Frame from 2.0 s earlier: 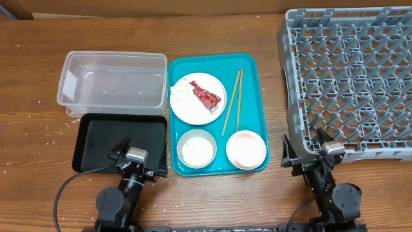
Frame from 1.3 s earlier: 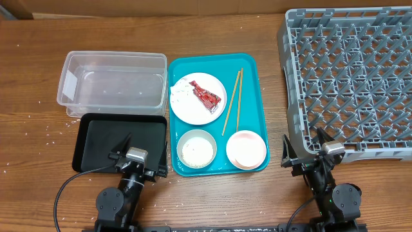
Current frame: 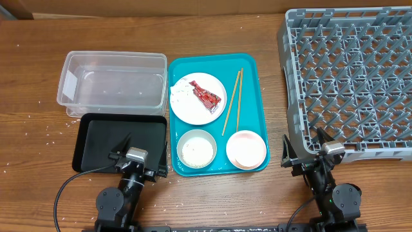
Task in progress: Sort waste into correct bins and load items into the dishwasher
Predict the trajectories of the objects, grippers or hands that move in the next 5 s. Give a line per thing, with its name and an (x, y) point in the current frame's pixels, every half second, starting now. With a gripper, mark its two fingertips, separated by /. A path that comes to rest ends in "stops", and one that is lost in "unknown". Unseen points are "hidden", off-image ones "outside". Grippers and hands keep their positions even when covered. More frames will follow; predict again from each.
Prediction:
white cup: (248, 150) (248, 150) (248, 150) (248, 150) (248, 150) (248, 150) (248, 150) (242, 134) (231, 108) (228, 103) (228, 99)
robot's left gripper: (132, 134)/(166, 143) (130, 132)/(164, 140) (133, 129)/(167, 140) (132, 115)/(168, 125) (184, 104)/(211, 112) (226, 141)/(242, 149) (235, 145)/(235, 145) (223, 113)/(223, 113) (214, 99)/(214, 99) stops
robot's right gripper: (285, 135)/(317, 128) (285, 135)/(318, 128) (275, 143)/(305, 129) (287, 126)/(322, 118) (288, 116)/(320, 119) (315, 113)/(343, 134) (315, 113)/(343, 134) (310, 111)/(339, 129) (267, 112)/(285, 103) (236, 116)/(247, 102) (233, 114)/(239, 104)

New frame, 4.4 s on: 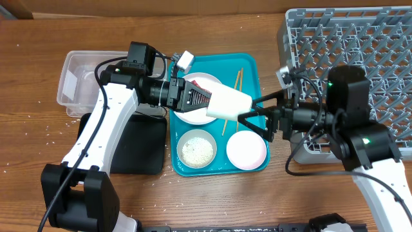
white cup: (229, 103) (225, 101) (240, 94) (327, 100) (346, 111) (335, 118) stops
grey bowl: (196, 148) (196, 148) (196, 148) (196, 148) (196, 148) (196, 148) (196, 148) (193, 147) (175, 142) (158, 136) (154, 132)
white rice: (197, 151) (197, 151) (197, 151) (197, 151) (197, 151) (197, 151) (197, 151) (193, 151) (173, 146) (153, 142) (147, 143)
robot's left gripper: (216, 100)/(216, 100) (216, 100)/(216, 100) (217, 102)/(216, 98) (216, 103)/(216, 98) (216, 104)/(216, 99) (214, 112)/(221, 109) (202, 133)/(220, 134) (209, 143)/(218, 143) (207, 138)/(208, 138) (166, 125)/(166, 125) (152, 129)/(152, 129)
robot's right gripper: (239, 119)/(250, 104) (232, 114)/(238, 104) (246, 108)/(254, 100) (335, 106)/(352, 118) (342, 111)/(357, 126) (331, 103)/(355, 128) (325, 95)/(348, 114) (304, 99)/(328, 111) stops

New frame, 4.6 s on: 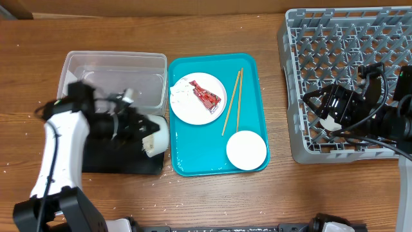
grey bowl: (154, 135) (154, 131) (153, 126) (157, 130) (170, 139) (192, 149) stops
white rice: (149, 141) (147, 144) (144, 147) stops
crumpled white napkin: (182, 92) (182, 92) (182, 92) (182, 92) (182, 92) (182, 92) hidden hidden hidden hidden (137, 96)
robot's left gripper: (160, 128)/(160, 127) (151, 126)/(151, 126) (147, 119)/(147, 119) (146, 122)/(146, 122) (180, 129)/(180, 129) (208, 149)/(213, 149) (197, 98)/(215, 100) (178, 95)/(194, 97) (183, 102)/(183, 102) (152, 77)/(153, 77) (168, 82)/(187, 79)

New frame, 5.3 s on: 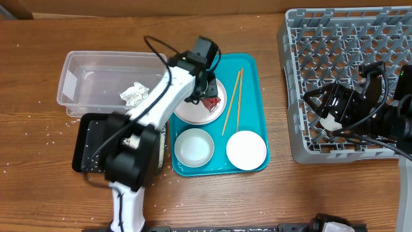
red wrapper: (205, 96) (203, 101) (174, 90) (133, 79) hidden (133, 79) stops
robot's left gripper: (196, 95)/(210, 92) (206, 106)/(206, 106) (159, 76)/(159, 76) (113, 97)/(132, 89) (120, 96)/(162, 96) (102, 126)/(149, 131) (98, 110)/(143, 115) (111, 136)/(150, 141) (122, 134)/(157, 138) stops
robot's right gripper: (304, 97)/(329, 109) (304, 98)/(329, 109) (304, 98)/(329, 110) (305, 98)/(331, 110) (307, 95)/(334, 107) (308, 95)/(334, 107) (308, 95)/(334, 107) (308, 95)/(334, 107) (308, 95)/(334, 107) (308, 95)/(334, 107) (310, 84)/(337, 94)

